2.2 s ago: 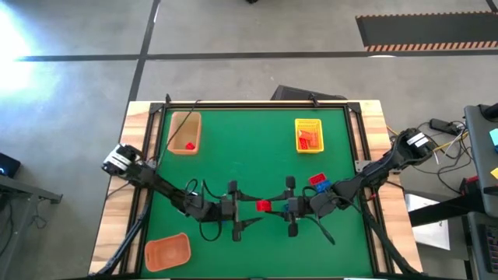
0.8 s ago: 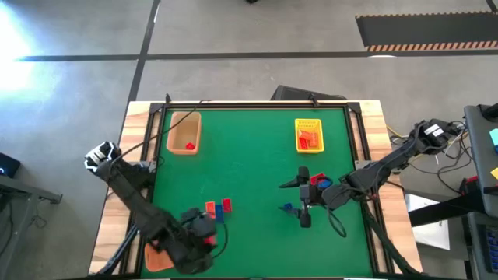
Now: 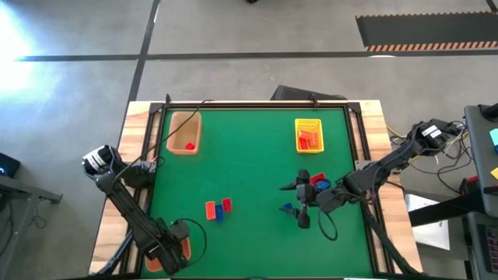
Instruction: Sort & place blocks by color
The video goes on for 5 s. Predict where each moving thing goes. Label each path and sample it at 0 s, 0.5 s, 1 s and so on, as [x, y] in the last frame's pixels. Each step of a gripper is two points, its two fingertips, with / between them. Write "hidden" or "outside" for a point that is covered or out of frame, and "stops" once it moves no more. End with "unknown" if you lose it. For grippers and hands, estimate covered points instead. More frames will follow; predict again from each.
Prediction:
orange brick: [210, 210] [210, 210] hidden hidden hidden hidden hidden hidden [226, 194] [245, 189] [250, 196]
robot's left gripper: [168, 244]/[174, 255] [199, 226]/[205, 237] [211, 200]/[213, 212] [209, 202]/[211, 216] [208, 201]/[211, 219] [209, 202]/[212, 222] [210, 202]/[212, 222] [212, 202]/[213, 216] [232, 184]/[236, 199] [245, 182]/[245, 197] [251, 186]/[251, 202]
robot's right gripper: [280, 209]/[280, 191] [283, 207]/[284, 191] [283, 207]/[285, 191] [283, 207]/[285, 191] [283, 207]/[285, 191] [283, 207]/[285, 191] [283, 207]/[285, 191] [284, 208]/[285, 192] [279, 212]/[278, 196] [262, 202]/[265, 189] [250, 203]/[252, 190]

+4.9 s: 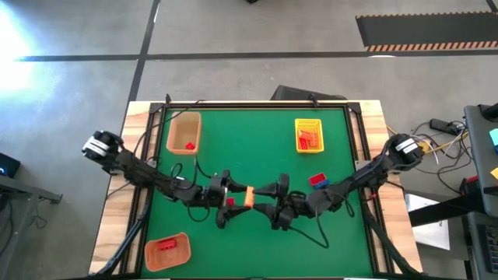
orange brick: [250, 197] [250, 194] [251, 192] [264, 173] [280, 154] [303, 135] stops
medium red brick: [230, 205] [230, 205] [230, 205] [230, 205] [230, 205] [230, 205] [230, 205] [230, 205] [230, 205] [224, 210] [210, 223]
robot's left gripper: [251, 187]/[250, 203] [251, 186]/[251, 202] [251, 185]/[251, 201] [249, 179]/[251, 199] [238, 171]/[242, 191] [237, 173]/[241, 193] [231, 194]/[234, 212] [229, 195]/[232, 213] [231, 196]/[234, 213] [233, 195]/[234, 206] [189, 241]/[192, 251]
robot's right gripper: [251, 203]/[253, 190] [250, 201]/[252, 189] [250, 197]/[251, 191] [252, 196]/[253, 190] [285, 147]/[288, 141] [309, 123]/[318, 117] [299, 137]/[307, 129] [294, 156]/[301, 146] stops

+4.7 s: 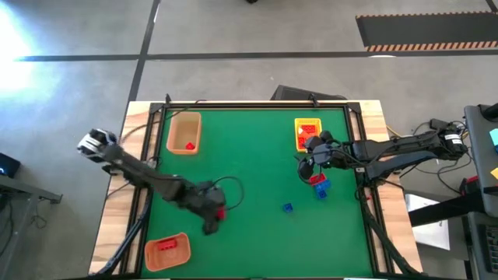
medium red brick: [220, 212] [203, 230] [185, 247] [178, 254] stops
robot's left gripper: [221, 209]/[222, 220] [175, 246]/[181, 256] [175, 249]/[183, 257] [220, 215]/[231, 218] [215, 208]/[227, 212] [217, 208]/[222, 210] [208, 145]/[213, 148] [183, 116]/[188, 119] [186, 134]/[191, 136] [188, 131]/[192, 133] [184, 123]/[188, 126]
robot's right gripper: [295, 155]/[301, 146] [295, 155]/[302, 145] [295, 160]/[300, 150] [295, 161]/[300, 150] [295, 161]/[300, 150] [293, 160]/[297, 148] [292, 125]/[297, 115] [304, 95]/[313, 91] stops

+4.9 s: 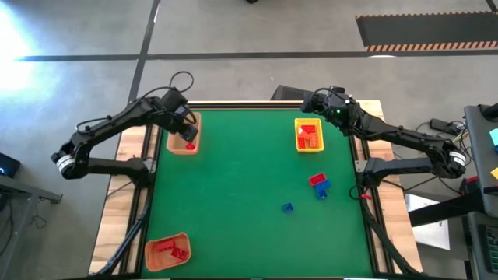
robot's left gripper: [187, 129]/[191, 132] [186, 124]/[191, 128] [182, 132]/[190, 140] [189, 139]/[191, 141] [187, 140]/[193, 145] [184, 139]/[190, 144] [186, 140]/[192, 146] [188, 142]/[192, 145] [189, 132]/[193, 135] [192, 127]/[197, 130] [175, 217]/[180, 221]
robot's right gripper: [306, 93]/[313, 94] [306, 92]/[313, 93] [306, 92]/[313, 93] [306, 92]/[313, 93] [306, 91]/[313, 92] [306, 91]/[313, 92] [306, 91]/[313, 92] [306, 91]/[313, 93] [306, 91]/[313, 92] [299, 97]/[307, 96] [293, 108]/[299, 104]

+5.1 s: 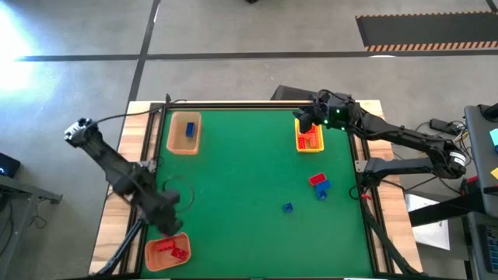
small blue brick: [288, 208] [288, 208] [288, 208] [288, 208] [288, 208] [288, 208] hidden hidden [205, 143] [188, 144] [178, 144]
robot's left gripper: [165, 229]/[170, 233] [167, 246]/[173, 251] [177, 234]/[186, 241] [200, 159]/[207, 166] [197, 138]/[206, 145] [197, 138]/[207, 145] [197, 136]/[207, 144] [194, 118]/[203, 125] [180, 100]/[189, 104] stops
robot's right gripper: [293, 111]/[299, 106] [304, 130]/[308, 125] [308, 142]/[312, 141] [297, 176]/[303, 175] [288, 199]/[296, 196] [284, 210]/[297, 202] [284, 212]/[290, 208] [248, 173]/[251, 171] [202, 138]/[204, 136] [193, 134]/[198, 129] [221, 140]/[227, 135]

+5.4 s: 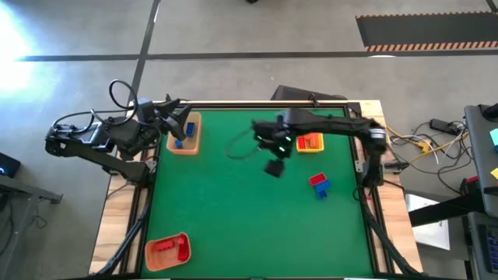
rectangular red brick: [317, 179] [317, 179] [317, 178] [306, 173] [286, 165] [264, 156] [233, 173] [196, 207] [167, 233] hidden [163, 257]
robot's left gripper: [180, 100]/[190, 104] [182, 100]/[192, 106] [182, 100]/[193, 106] [182, 100]/[193, 106] [226, 143]/[231, 157] [256, 150]/[259, 163] [260, 153]/[262, 160] [207, 190]/[208, 195] [162, 245]/[164, 251] [157, 245]/[160, 255] [192, 213]/[193, 222]
robot's right gripper: [275, 169]/[281, 158] [313, 184]/[314, 173] [311, 185]/[311, 175] [304, 178]/[304, 173] [260, 148]/[261, 143] [258, 150]/[258, 145] [258, 151]/[257, 145] [278, 154]/[280, 143] [278, 153]/[282, 144] [279, 159]/[283, 150] [297, 176]/[305, 174]

